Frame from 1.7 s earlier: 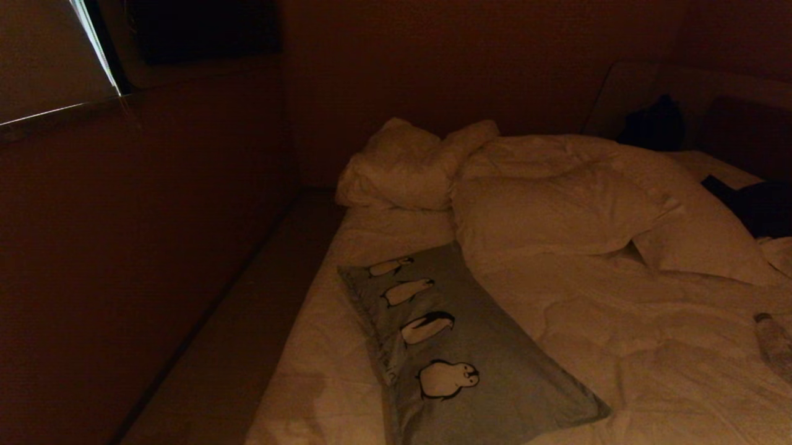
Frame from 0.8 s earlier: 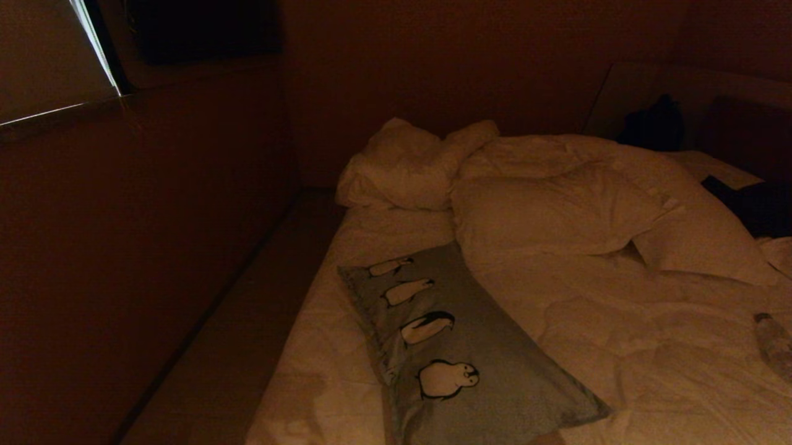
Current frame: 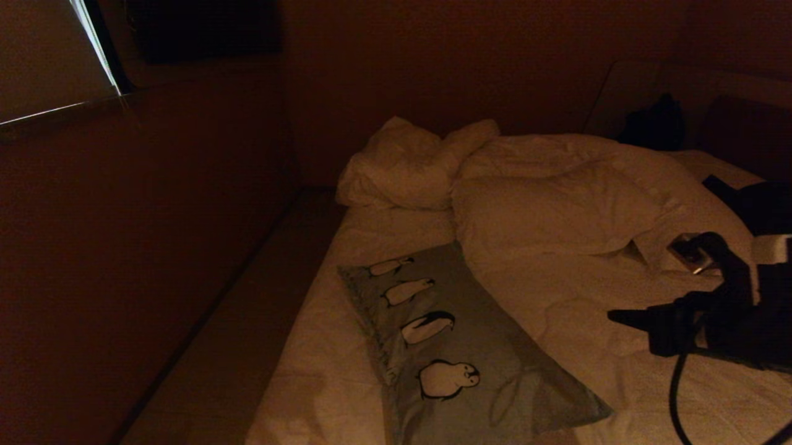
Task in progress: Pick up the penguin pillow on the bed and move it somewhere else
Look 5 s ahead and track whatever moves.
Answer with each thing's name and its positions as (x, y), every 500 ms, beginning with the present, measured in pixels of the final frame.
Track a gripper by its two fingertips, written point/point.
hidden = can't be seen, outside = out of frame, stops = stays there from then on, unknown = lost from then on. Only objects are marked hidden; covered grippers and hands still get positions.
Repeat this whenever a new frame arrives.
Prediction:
grey penguin pillow: (450, 350) (450, 350) (450, 350) (450, 350) (450, 350) (450, 353) (449, 355) (452, 351) (471, 336) (491, 321) (524, 288)
robot's right gripper: (607, 309)/(607, 309) (518, 314)/(537, 308) (491, 329)/(520, 314) (494, 332)/(525, 318) (497, 348)/(527, 334) (491, 362)/(519, 346) (489, 366)/(506, 354) (496, 360)/(497, 360) (498, 331)/(498, 331) (514, 268)/(514, 268) (548, 217)/(548, 217)

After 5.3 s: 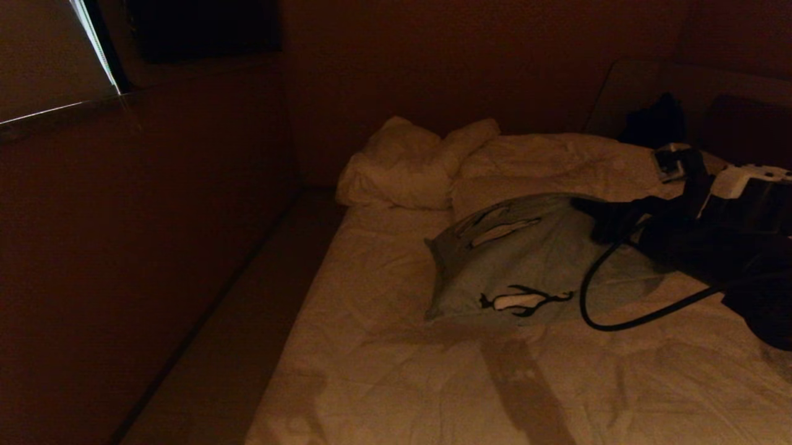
grey penguin pillow: (547, 257) (557, 247) (563, 247) (568, 248) (570, 248) (572, 248) (574, 247) (576, 245) (578, 244) (579, 244) (600, 232)
robot's right gripper: (577, 193)/(577, 193) (594, 178)/(594, 178) (596, 178)/(596, 178) (601, 177)/(602, 177) (603, 177)/(603, 177) (605, 177)/(605, 177) (606, 177)/(606, 177) (611, 175)/(611, 175) (613, 175)/(613, 175) (613, 175)/(614, 175) (635, 167)/(636, 167)

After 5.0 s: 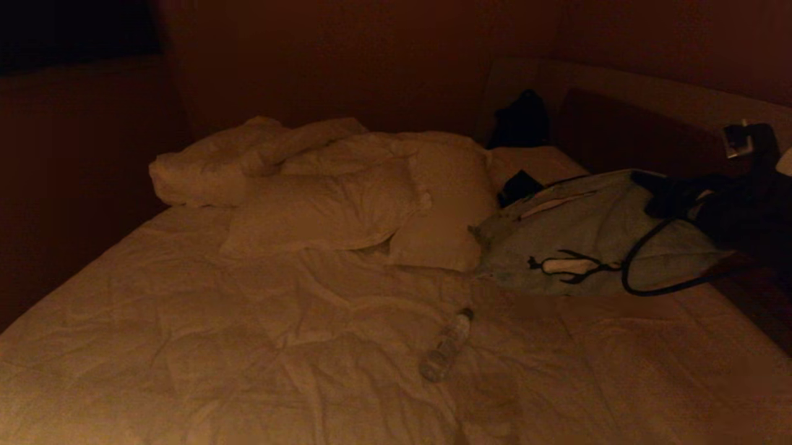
grey penguin pillow: (600, 232) (636, 222) (658, 220) (670, 238) (681, 242) (692, 250) (698, 263) (700, 289) (700, 330) stops
robot's right gripper: (635, 167)/(636, 167) (680, 156)/(680, 157) (697, 160)/(697, 160) (709, 182)/(709, 182) (739, 185)/(739, 186) (763, 196)/(763, 196) (786, 215)/(786, 215) (772, 237)/(772, 237) (759, 241)/(770, 242) (731, 226)/(744, 228) (658, 189)/(658, 189)

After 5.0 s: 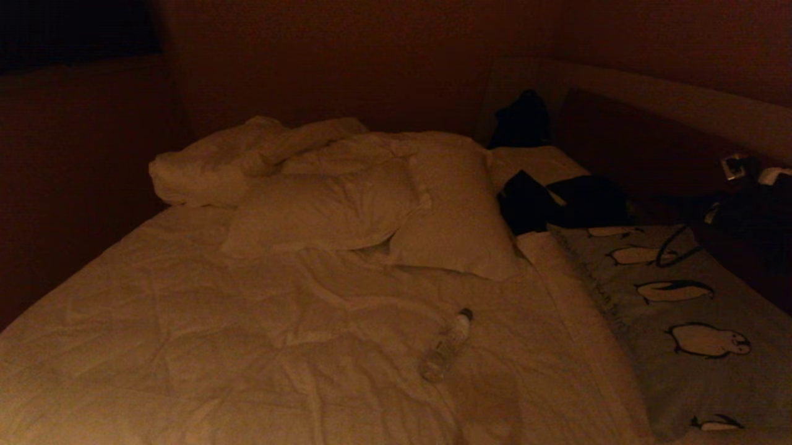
robot's right gripper: (658, 189)/(658, 189) (628, 191)/(628, 191) (632, 192)/(632, 192) (643, 196)/(644, 196) (659, 209)/(659, 209) (729, 252)/(730, 252) outside outside stops

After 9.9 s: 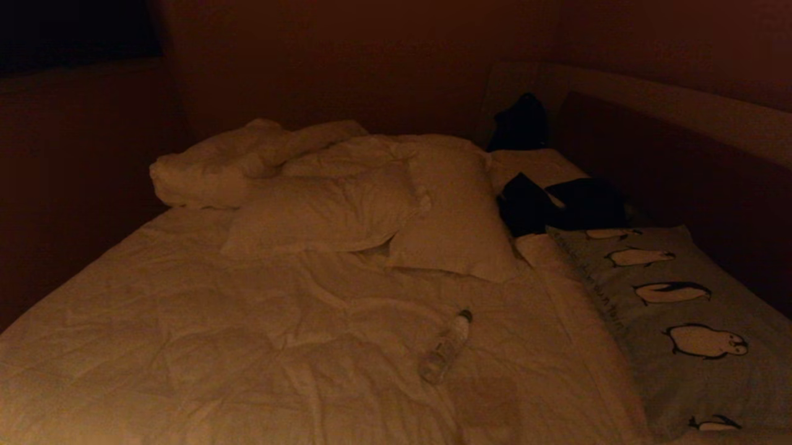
robot's right gripper: outside outside outside (752, 198)/(752, 198) (737, 207)/(737, 207) (755, 226)/(755, 226) (771, 246)/(771, 246) (750, 255)/(774, 264) (729, 262)/(774, 278) (717, 269)/(770, 288) (705, 288)/(761, 303)

